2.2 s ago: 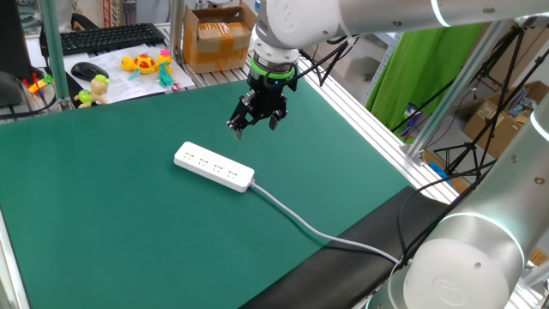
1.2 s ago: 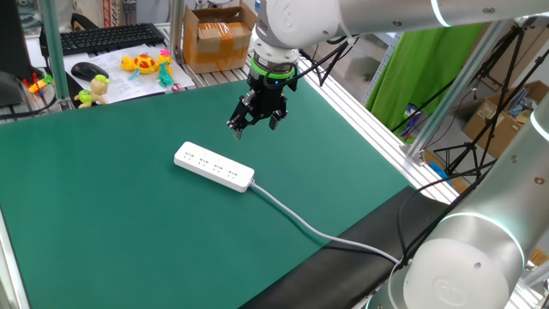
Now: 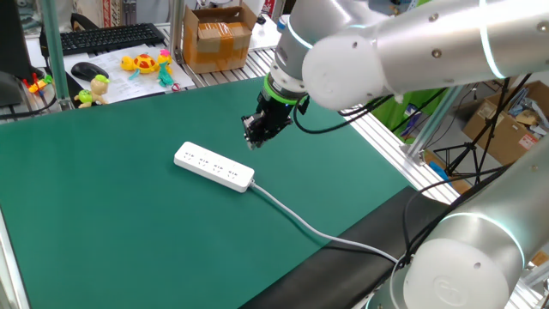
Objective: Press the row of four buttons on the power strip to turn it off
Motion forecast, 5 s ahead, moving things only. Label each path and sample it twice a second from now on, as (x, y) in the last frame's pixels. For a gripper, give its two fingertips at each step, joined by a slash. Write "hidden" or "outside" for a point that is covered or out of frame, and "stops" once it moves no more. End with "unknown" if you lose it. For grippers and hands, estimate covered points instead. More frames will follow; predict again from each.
gripper: (248, 146)/(257, 144) (250, 144)/(250, 144) (246, 136)/(246, 136) (242, 131)/(242, 131) (238, 131)/(238, 131) (240, 131)/(240, 131) (241, 132)/(241, 132) (241, 134)/(241, 134) (241, 140)/(241, 140) (240, 140)/(240, 140) (237, 135)/(237, 135)

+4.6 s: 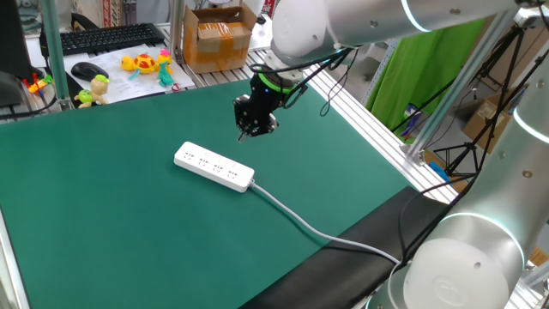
gripper: (239, 139)/(239, 139) (237, 135)/(237, 135) (236, 135)/(236, 135) (235, 135)/(235, 135) (234, 134)/(235, 134) (232, 131)/(234, 136) (234, 129)/(238, 143) (233, 124)/(240, 150) stops

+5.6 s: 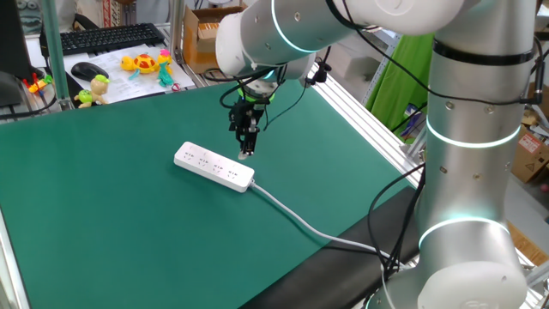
gripper: (231, 129)/(241, 156) (231, 131)/(240, 158) (230, 131)/(239, 158) (230, 131)/(239, 158) (229, 132)/(239, 157) (230, 132)/(238, 156) (229, 134)/(237, 159) (226, 135)/(234, 161) stops

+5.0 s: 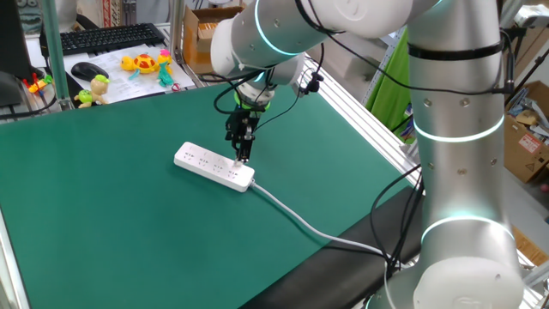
gripper: (228, 139)/(236, 164) (228, 140)/(235, 165) (227, 141)/(235, 166) (227, 143)/(234, 168) (229, 142)/(237, 167) (232, 142)/(240, 167) (230, 142)/(240, 166) (230, 153)/(241, 178) (231, 150)/(243, 175) (231, 146)/(242, 170) (229, 145)/(241, 169)

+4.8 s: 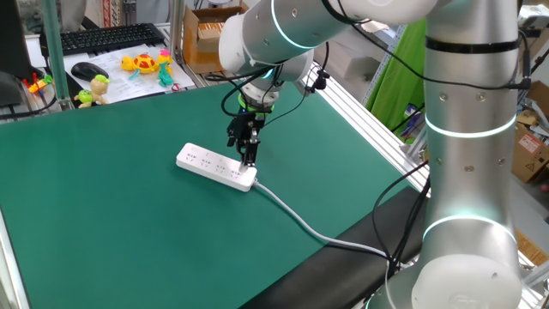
gripper: (230, 146)/(241, 170) (227, 143)/(238, 167) (226, 143)/(237, 166) (227, 142)/(238, 166) (226, 141)/(236, 165) (221, 140)/(231, 163) (218, 137)/(228, 160) stops

